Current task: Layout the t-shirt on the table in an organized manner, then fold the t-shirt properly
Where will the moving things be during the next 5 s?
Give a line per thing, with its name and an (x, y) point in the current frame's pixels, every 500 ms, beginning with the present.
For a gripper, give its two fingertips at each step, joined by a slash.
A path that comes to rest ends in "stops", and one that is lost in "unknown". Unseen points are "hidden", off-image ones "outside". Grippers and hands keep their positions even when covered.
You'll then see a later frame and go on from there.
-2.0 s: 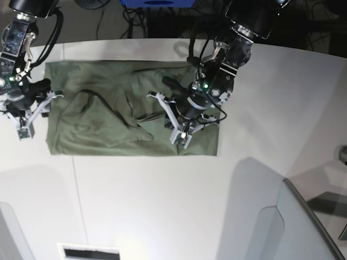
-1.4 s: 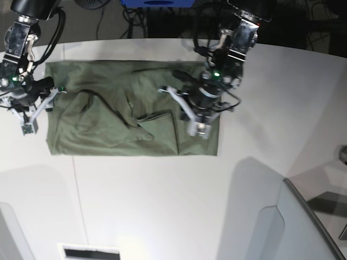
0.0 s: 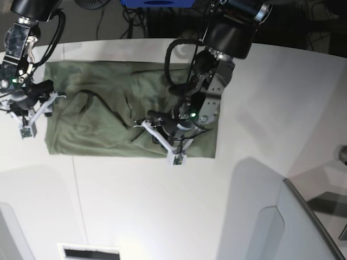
robot's left gripper: (157, 139)/(157, 138) (126, 170)/(126, 169) (197, 139)/(196, 139) (269, 95)/(269, 95) (267, 89)/(267, 89) (267, 88)/(267, 89) (285, 83)/(285, 83) (285, 88)/(285, 88) (279, 89)/(278, 89) (274, 89)/(273, 89) (273, 88)/(273, 88)
robot's right gripper: (54, 118)/(40, 119) (53, 118)/(40, 120) (63, 125)/(63, 126) (165, 117)/(165, 117) (158, 132)/(158, 132) (130, 148)/(130, 149) (139, 115)/(139, 115) (140, 80)/(140, 80) (91, 108)/(88, 109) (41, 109)/(15, 102) (52, 118)/(33, 107)

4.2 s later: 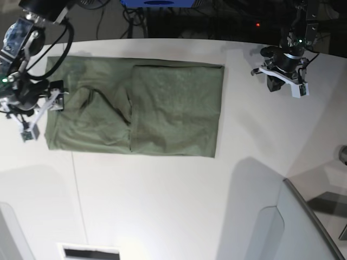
robot's left gripper: (272, 89)/(272, 89) (274, 88)/(274, 88) (274, 84)/(274, 84) (275, 85)/(274, 85) (274, 85)/(274, 85) (274, 81)/(274, 81) (274, 81)/(274, 82) (275, 82)/(275, 82) (275, 82)/(275, 82) (275, 82)/(275, 82) (270, 86)/(270, 86)
robot's right gripper: (64, 112)/(41, 116) (38, 113)/(19, 100) (58, 119)/(40, 108) (72, 114)/(55, 106) (88, 112)/(71, 106) (83, 113)/(67, 107) (77, 110)/(61, 104) (73, 111)/(56, 106) (70, 110)/(53, 105) (88, 109)/(71, 105) (89, 106)/(78, 103)

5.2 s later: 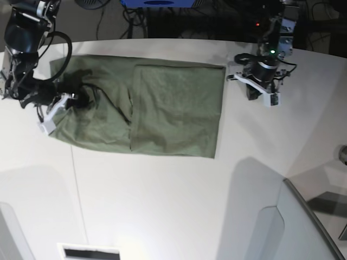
green t-shirt: (137, 106) (131, 105) (126, 104) (120, 103) (138, 105) (149, 103) (151, 103) (155, 103) (156, 103) stops
robot's left gripper: (251, 94)/(250, 94) (221, 100)/(221, 100) (219, 99)/(218, 99) (187, 94)/(187, 94) (184, 93)/(183, 92) (184, 93)/(183, 93) (192, 93)/(191, 93) (195, 94)/(195, 94) (209, 91)/(208, 91) (263, 85)/(263, 85) (273, 83)/(272, 83)
robot's right gripper: (88, 101)/(83, 100) (86, 99)/(85, 99) (68, 103)/(66, 103) (79, 118)/(77, 118) (123, 125)/(122, 125) (154, 118)/(152, 118) (156, 117)/(155, 117) (170, 113)/(168, 113) (168, 113)/(166, 113) (174, 113)/(161, 113) (208, 106)/(195, 106)

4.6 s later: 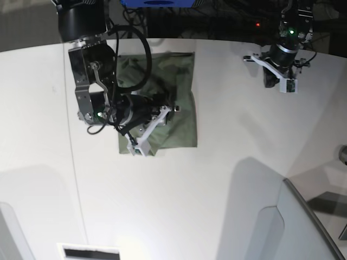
green t-shirt: (156, 103) (158, 102) (160, 100) (162, 99) stops
robot's left gripper: (268, 85)/(268, 85) (272, 83)/(272, 83) (302, 70)/(302, 70) (306, 65)/(305, 65) (304, 65)/(304, 65) (304, 65)/(304, 65) (294, 66)/(294, 66) (288, 70)/(288, 70) stops
robot's right gripper: (174, 115)/(161, 115) (218, 103)/(206, 105) (180, 109)/(179, 109) (155, 97)/(155, 97) (173, 111)/(173, 111) (192, 143)/(192, 143) (155, 129)/(155, 129) (143, 122)/(143, 122) (132, 72)/(132, 72) (119, 66)/(119, 66) (125, 135)/(124, 135)

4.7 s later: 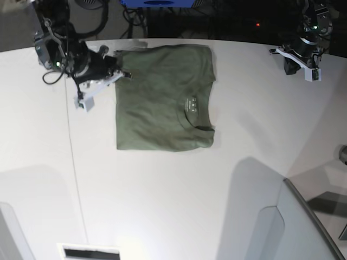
green t-shirt: (164, 99) (163, 99) (162, 99) (160, 100) (159, 101) (159, 101) (159, 101) (158, 102) (158, 102) (165, 103) (173, 105)
robot's left gripper: (289, 72)/(289, 72) (288, 71)/(288, 71) (288, 70)/(288, 70) (287, 65)/(287, 65) (259, 82)/(259, 82) (231, 100)/(211, 96) (213, 102)/(195, 102) (185, 106)/(167, 105) (179, 108)/(178, 108) (178, 106)/(176, 104) (194, 121)/(193, 119)
robot's right gripper: (121, 77)/(121, 77) (127, 138)/(127, 138) (140, 142)/(140, 142) (114, 141)/(114, 141) (106, 140)/(106, 140) (88, 102)/(88, 102) (85, 100)/(84, 100) (84, 100)/(84, 100) (84, 100)/(84, 100) (79, 99)/(79, 99) (56, 95)/(56, 94)

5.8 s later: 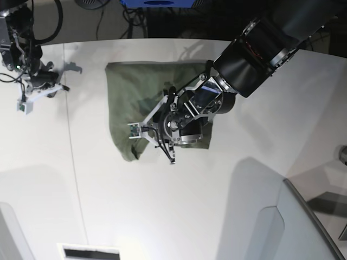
green t-shirt: (158, 107) (155, 102) (152, 97) (153, 97) (153, 96) (155, 96) (157, 98) stops
robot's left gripper: (158, 125)/(158, 122) (149, 119)/(149, 117) (152, 116)/(152, 113) (154, 114)/(154, 112) (154, 120)/(154, 110) (161, 143)/(161, 121) (149, 161)/(148, 138) (177, 96)/(177, 96) (189, 62)/(189, 62) (193, 61)/(193, 61) (200, 70)/(200, 70)
robot's right gripper: (55, 93)/(55, 93) (52, 94)/(52, 93) (52, 94)/(51, 93) (51, 94)/(51, 94) (51, 92)/(51, 92) (51, 92)/(51, 92) (52, 93)/(52, 93) (111, 92)/(111, 92) (133, 71)/(133, 71) (133, 69)/(133, 69) (114, 82)/(114, 82)

